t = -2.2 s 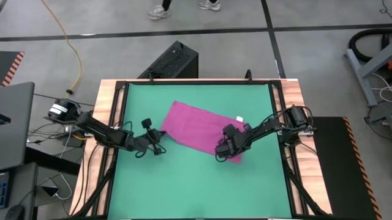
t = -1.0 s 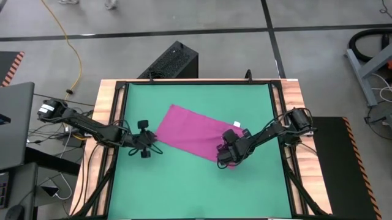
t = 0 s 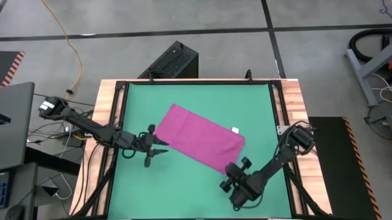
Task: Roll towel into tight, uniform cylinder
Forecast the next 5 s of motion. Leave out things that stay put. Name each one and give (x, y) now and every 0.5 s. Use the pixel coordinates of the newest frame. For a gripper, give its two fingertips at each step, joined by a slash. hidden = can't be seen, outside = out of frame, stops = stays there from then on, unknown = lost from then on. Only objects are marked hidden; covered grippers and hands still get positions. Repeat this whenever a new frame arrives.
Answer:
magenta towel with white tag: (199, 138) (195, 142) (194, 142) (192, 146) (193, 147) (192, 147) (187, 147) stops
robot's left gripper: (169, 144)/(169, 149) (167, 150)/(167, 156) (167, 156)/(166, 161) (169, 147)/(170, 151) (168, 134)/(170, 138) (172, 136)/(172, 140) (167, 158)/(166, 163) (165, 176)/(164, 182) (169, 186)/(168, 191) (167, 184)/(166, 189) (168, 189)/(167, 195)
robot's right gripper: (225, 167)/(225, 167) (207, 179)/(207, 179) (200, 155)/(200, 155) (210, 154)/(210, 154) (200, 162)/(200, 162) (206, 169)/(206, 169) (200, 178)/(201, 178) (191, 178)/(191, 178) (202, 180)/(203, 179) (211, 177)/(212, 176) (210, 182)/(211, 181)

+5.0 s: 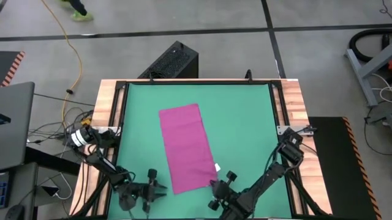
robot's left gripper: (168, 189)/(167, 195) (176, 190)/(175, 196) (175, 190)/(173, 196) (178, 189)/(175, 194) (178, 185)/(178, 186) (177, 188)/(177, 188) (179, 188)/(179, 188) (182, 188)/(182, 188) (182, 185)/(182, 185) (180, 185)/(180, 185) (179, 183)/(179, 183)
robot's right gripper: (210, 182)/(211, 181) (209, 188)/(213, 180) (209, 188)/(212, 180) (208, 188)/(211, 180) (206, 192)/(210, 183) (209, 196)/(210, 187) (205, 195)/(206, 186) (205, 194)/(206, 185) (204, 194)/(205, 185) (201, 188)/(203, 180) (204, 190)/(205, 185)

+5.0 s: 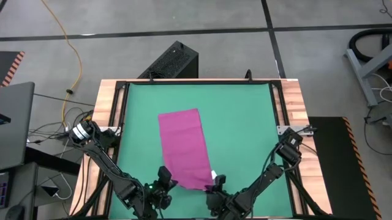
magenta towel with white tag: (184, 150) (184, 150) (184, 152) (182, 146) (181, 144) (181, 142) (180, 140) (180, 139) stops
robot's left gripper: (179, 183)/(179, 183) (175, 183)/(175, 183) (169, 180)/(169, 180) (164, 160)/(164, 160) (159, 148)/(159, 148) (158, 140)/(158, 140) (159, 134)/(159, 134) (158, 129)/(158, 129) (159, 125)/(159, 125) (160, 123)/(160, 123) (160, 121)/(160, 121)
robot's right gripper: (204, 190)/(205, 185) (204, 188)/(205, 187) (199, 179)/(199, 179) (192, 155)/(192, 155) (191, 144)/(191, 144) (192, 138)/(192, 137) (192, 130)/(192, 130) (191, 129)/(191, 128) (192, 124)/(192, 124) stops

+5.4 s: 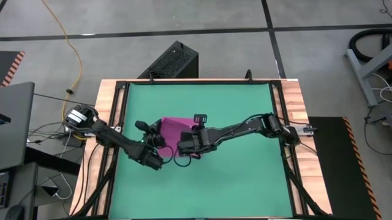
robot's left gripper: (160, 119)/(160, 119) (162, 120)/(162, 120) (163, 122)/(163, 122) (163, 119)/(163, 119) (166, 118)/(166, 118) (165, 116)/(165, 116) (165, 118)/(167, 121) (164, 112)/(167, 119) (169, 133)/(170, 142) (168, 167)/(166, 177) (157, 164)/(155, 175)
robot's right gripper: (195, 125)/(195, 125) (196, 123)/(196, 123) (196, 124)/(196, 124) (196, 123)/(196, 123) (195, 123)/(195, 122) (195, 122)/(197, 118) (191, 131)/(192, 127) (191, 136)/(191, 132) (188, 153)/(189, 148) (199, 173)/(199, 169) (203, 172)/(203, 167)

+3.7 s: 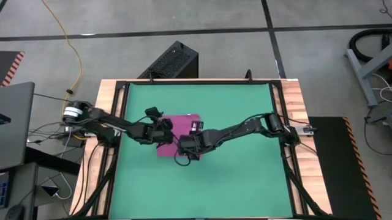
robot's left gripper: (165, 112)/(168, 118) (168, 150)/(167, 160) (167, 162)/(166, 172) (152, 154)/(150, 165) (157, 154)/(155, 164) (160, 156)/(159, 164) (163, 154)/(162, 162) (162, 152)/(161, 161) (158, 149)/(158, 155) (158, 151)/(158, 152) (165, 158)/(165, 158)
robot's right gripper: (190, 141)/(191, 136) (189, 162)/(189, 157) (202, 174)/(202, 169) (203, 164)/(203, 159) (198, 162)/(197, 157) (193, 162)/(192, 152) (194, 157)/(194, 148) (194, 159)/(195, 150) (195, 159)/(196, 151) (196, 156)/(197, 154) (198, 158)/(198, 157)

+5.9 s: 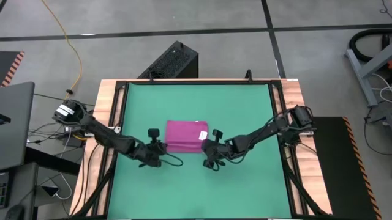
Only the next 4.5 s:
robot's right gripper: (201, 148)/(201, 148) (202, 146)/(203, 145) (202, 143)/(204, 140) (200, 142)/(202, 137) (200, 145)/(200, 145) stops

